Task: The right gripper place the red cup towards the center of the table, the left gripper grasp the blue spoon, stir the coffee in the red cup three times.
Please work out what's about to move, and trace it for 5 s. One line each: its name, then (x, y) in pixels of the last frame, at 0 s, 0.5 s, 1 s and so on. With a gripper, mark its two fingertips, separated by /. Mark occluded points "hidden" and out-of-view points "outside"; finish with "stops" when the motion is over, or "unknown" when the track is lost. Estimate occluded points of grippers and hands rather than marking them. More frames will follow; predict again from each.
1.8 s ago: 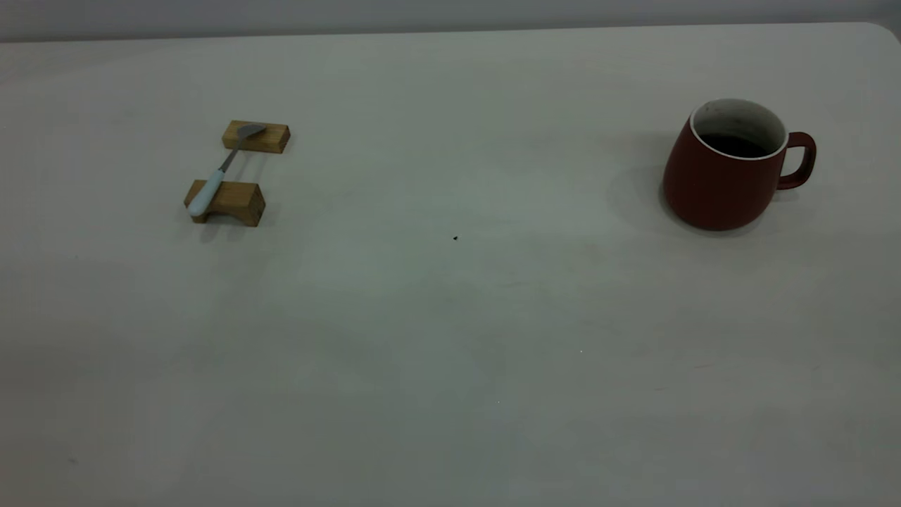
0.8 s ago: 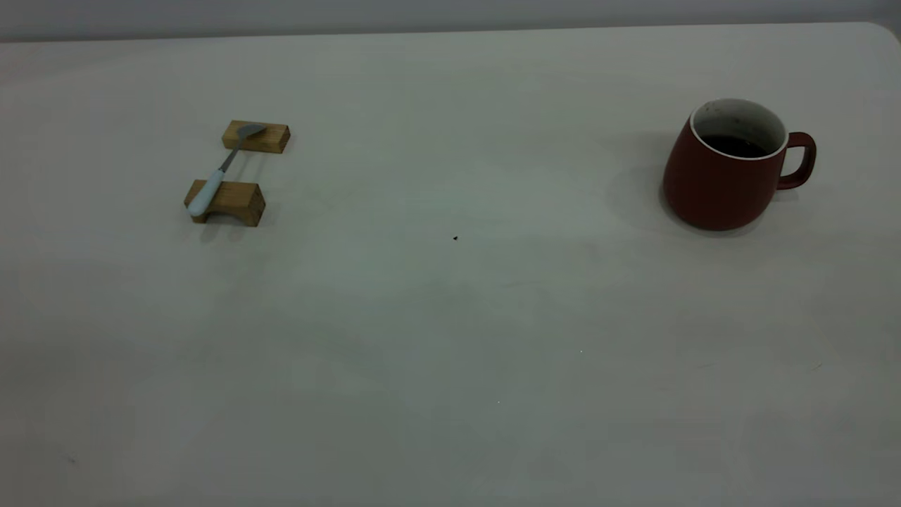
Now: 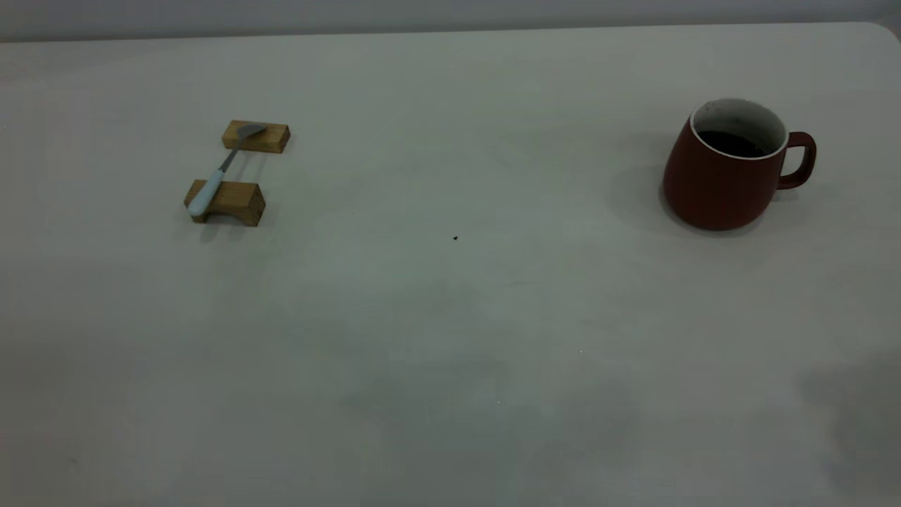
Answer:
red cup: (731, 165) (731, 165) (731, 165) (724, 164) (713, 163) (682, 167) (577, 188) (505, 192) (475, 185) (462, 182) (462, 182)
robot's right gripper: outside outside (840, 129)/(854, 75) (802, 165)/(805, 116) (791, 184)/(792, 151) (750, 185)/(750, 173) (627, 213)/(630, 201) (562, 209)/(567, 196) (525, 206)/(531, 194) (498, 213)/(523, 176) (570, 46)/(620, 4)

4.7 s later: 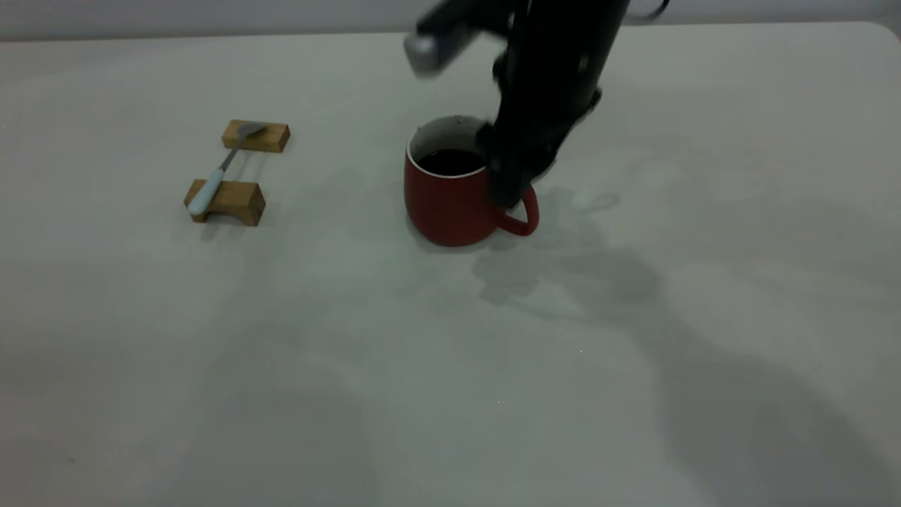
robot's left gripper: outside outside outside outside outside outside outside outside outside (11, 119)/(97, 115) (149, 161)/(215, 164)
robot's right gripper: (500, 202)/(534, 153) outside outside outside outside outside outside outside stops

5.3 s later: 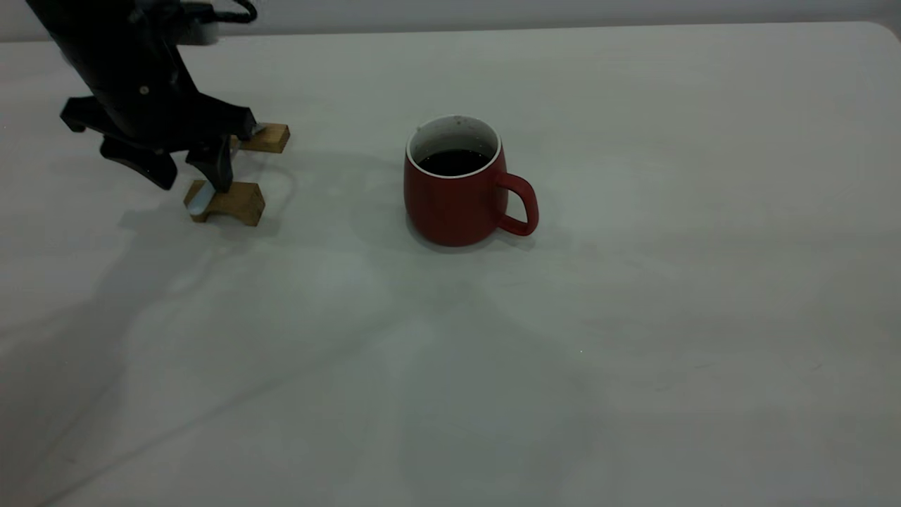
blue-handled spoon: (222, 172) (223, 139) (224, 83) (383, 9) (442, 85) (455, 116) (453, 122) (451, 127) (444, 130) (442, 135) (447, 149)
robot's left gripper: (173, 180)/(229, 184) (192, 194)/(228, 197) (210, 113)/(228, 110) outside (465, 12)/outside (476, 81)/(479, 66) (472, 95)/(475, 81) (474, 106)/(478, 94) (487, 104)/(492, 90) (481, 100)/(488, 87) (467, 114)/(476, 99)

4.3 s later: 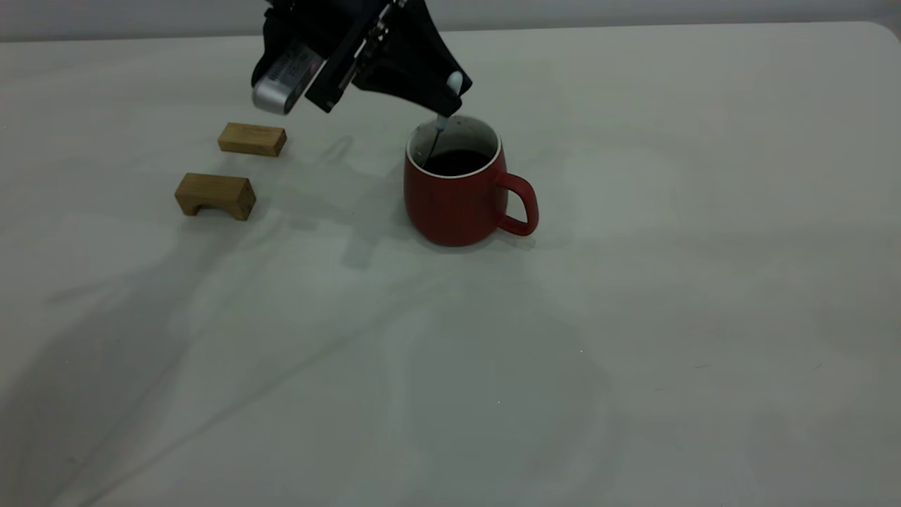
blue-handled spoon: (439, 130) (445, 143) (451, 156) (483, 134) (476, 157) stops
robot's left gripper: (460, 107)/(468, 92) (464, 111)/(471, 98) (460, 132)/(471, 115) (426, 129)/(456, 92) outside outside outside outside outside outside outside

